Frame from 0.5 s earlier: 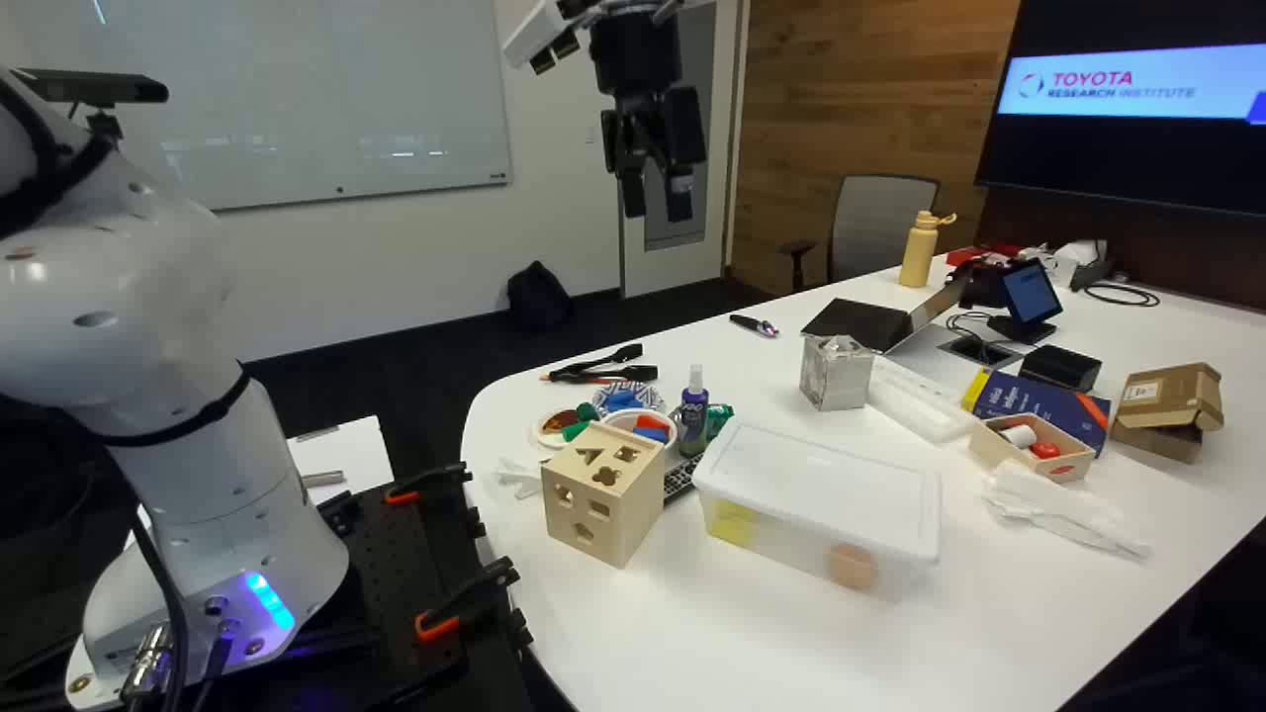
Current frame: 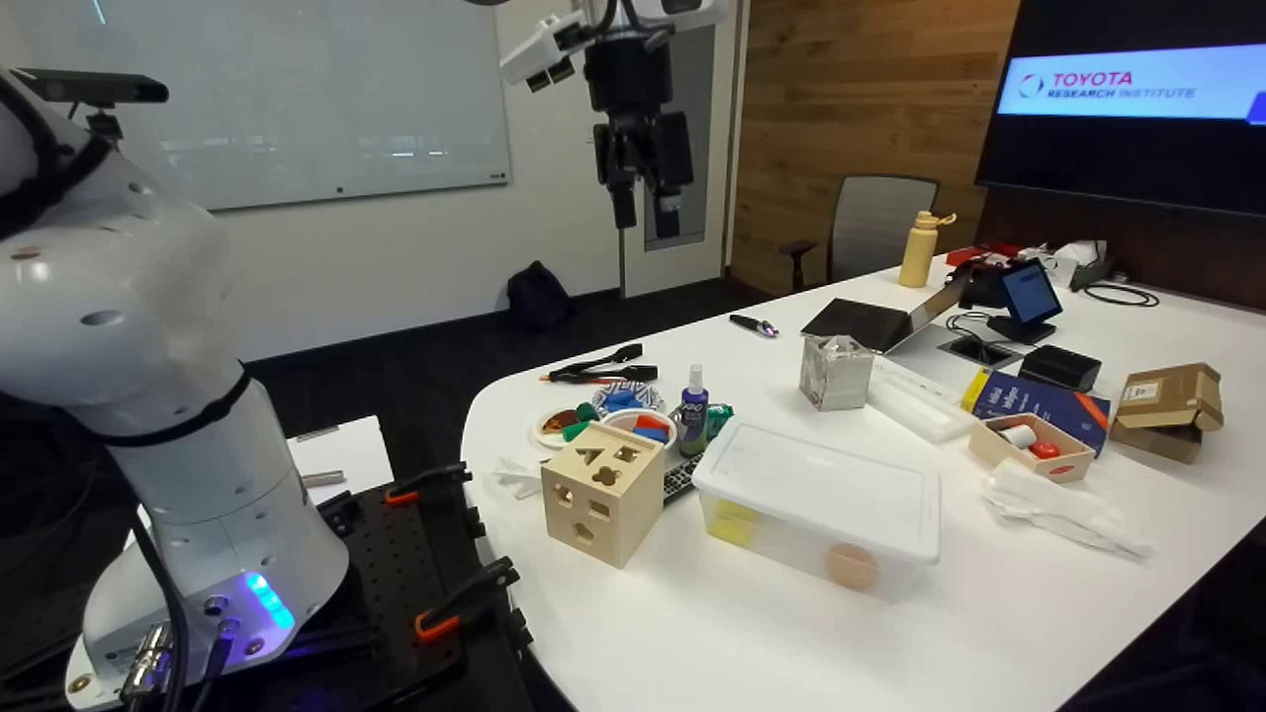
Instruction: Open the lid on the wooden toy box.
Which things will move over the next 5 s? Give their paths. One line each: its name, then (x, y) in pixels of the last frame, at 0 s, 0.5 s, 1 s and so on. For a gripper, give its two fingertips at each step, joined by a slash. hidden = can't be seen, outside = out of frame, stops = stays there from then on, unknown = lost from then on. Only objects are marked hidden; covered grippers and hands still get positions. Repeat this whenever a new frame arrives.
gripper: (671, 234)/(630, 225) (605, 302)/(575, 284) (586, 339)/(563, 320) (588, 392)/(566, 367) (587, 427)/(566, 399) (590, 443)/(568, 410) (607, 451)/(583, 415) (600, 465)/(576, 427) stops

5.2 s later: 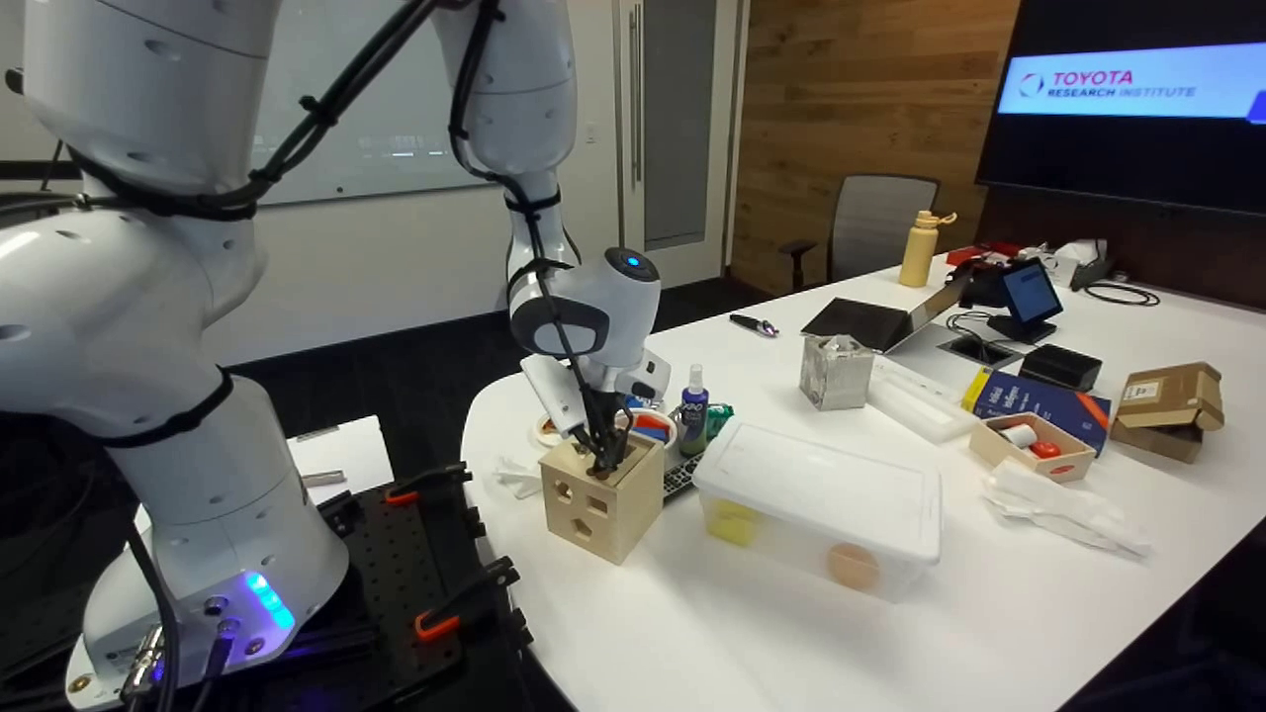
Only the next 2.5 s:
wooden lid with shape cutouts: (597, 453) (586, 449) (579, 446) (572, 442) stops
gripper: (600, 469)/(575, 430) (587, 464)/(562, 425) (577, 458)/(553, 419) (566, 452)/(543, 413) (563, 450)/(541, 411) (573, 445)/(550, 406)

